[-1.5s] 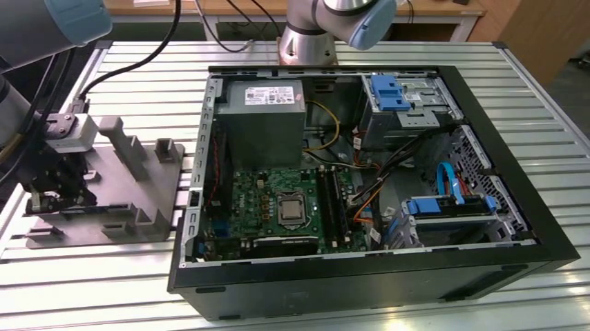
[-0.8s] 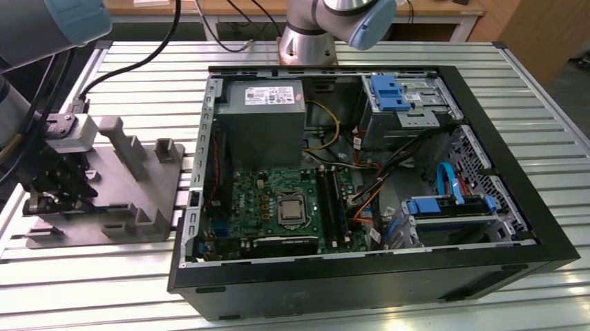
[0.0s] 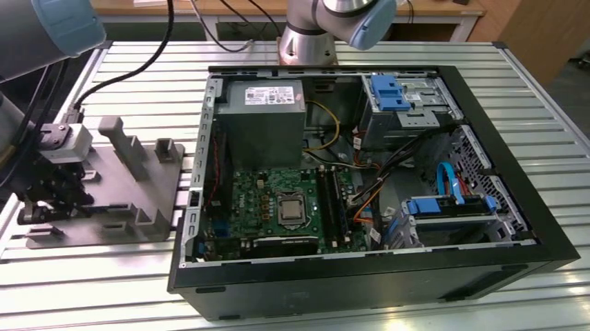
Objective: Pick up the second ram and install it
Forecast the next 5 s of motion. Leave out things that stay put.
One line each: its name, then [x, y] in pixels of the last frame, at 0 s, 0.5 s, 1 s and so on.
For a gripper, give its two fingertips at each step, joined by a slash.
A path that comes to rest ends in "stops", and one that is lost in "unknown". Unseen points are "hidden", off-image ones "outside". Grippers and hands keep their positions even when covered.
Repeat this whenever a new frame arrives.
blue RAM stick: [85, 213] [85, 213] [85, 213] [84, 215] [84, 215] [83, 215] [78, 210] [73, 203] [65, 195] [58, 187] [51, 180]
gripper: [91, 221]/[95, 209] [95, 223]/[98, 212] [96, 224]/[100, 213] [98, 220]/[99, 217] [98, 219]/[99, 217] [98, 220]/[99, 217] [94, 216]/[95, 214] [87, 209]/[87, 207] [79, 202]/[79, 200] [70, 195]/[71, 193] [62, 188]/[63, 186]

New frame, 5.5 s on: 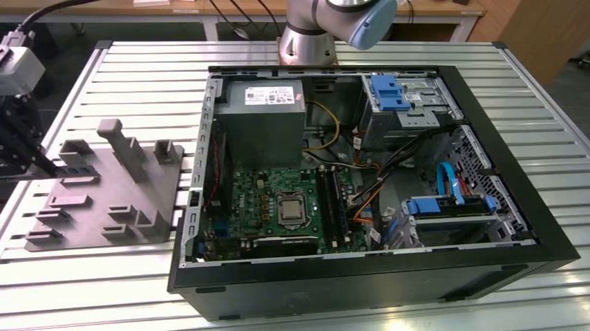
blue RAM stick: [44, 173] [36, 165] [28, 156] [21, 149] [14, 142] [7, 135] [12, 135] [20, 135] [30, 135] [36, 134] [47, 134]
gripper: [56, 182]/[57, 180] [48, 175]/[49, 173] [39, 167]/[40, 164] [29, 158]/[30, 155] [18, 148]/[20, 146] [18, 147]/[19, 145] [22, 147]/[23, 144] [33, 147]/[34, 144] [41, 146]/[42, 144] [47, 146]/[48, 143] [55, 145]/[56, 143]

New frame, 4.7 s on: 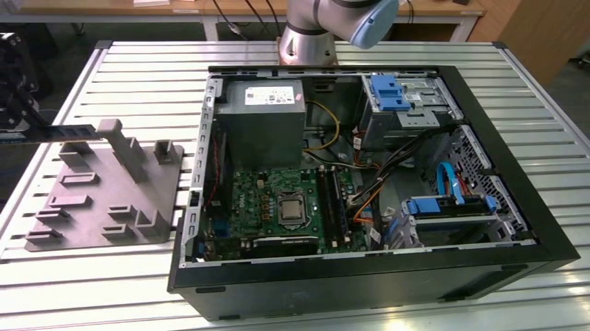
blue RAM stick: [38, 134] [53, 134] [69, 134] [86, 133] [108, 132] [121, 132] [132, 131] [142, 131] [155, 131] [172, 131] [192, 131]
gripper: [50, 146]/[51, 143] [60, 145]/[61, 143] [79, 144]/[80, 142] [99, 143]/[100, 141] [116, 142]/[117, 140] [129, 142]/[130, 139] [141, 141]/[142, 138] [154, 140]/[154, 138] [168, 139]/[168, 137] [185, 138]/[186, 136] [204, 138]/[204, 136]

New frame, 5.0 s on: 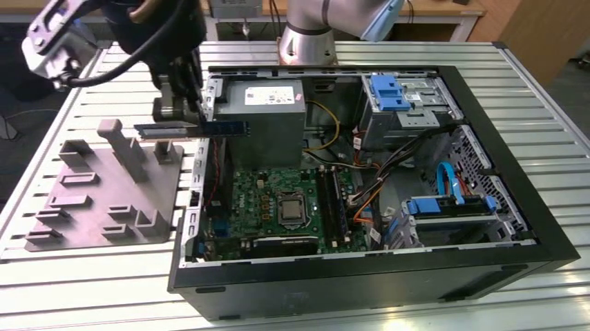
blue RAM stick: [192, 131] [213, 133] [233, 136] [250, 139] [268, 142] [286, 145] [300, 149] [303, 152] [307, 156] [309, 160] [312, 164]
gripper: [204, 138]/[204, 136] [222, 139]/[222, 137] [241, 142]/[241, 140] [259, 142]/[259, 140] [276, 143]/[276, 141] [297, 148]/[297, 146] [310, 153]/[309, 151] [313, 157]/[313, 155] [315, 161]/[315, 158] [317, 164]/[317, 162] [320, 168]/[320, 166]

